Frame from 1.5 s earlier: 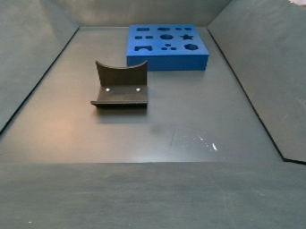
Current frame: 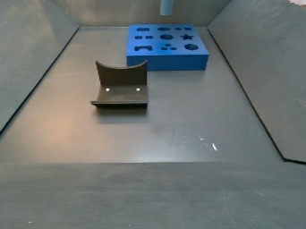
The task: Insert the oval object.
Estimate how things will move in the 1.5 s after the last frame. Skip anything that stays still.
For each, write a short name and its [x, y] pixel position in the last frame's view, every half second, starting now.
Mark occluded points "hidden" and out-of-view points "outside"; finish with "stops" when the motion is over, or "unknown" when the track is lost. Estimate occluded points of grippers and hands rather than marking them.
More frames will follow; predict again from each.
light blue oval peg: [167, 1] [168, 4] [166, 10] [162, 12]

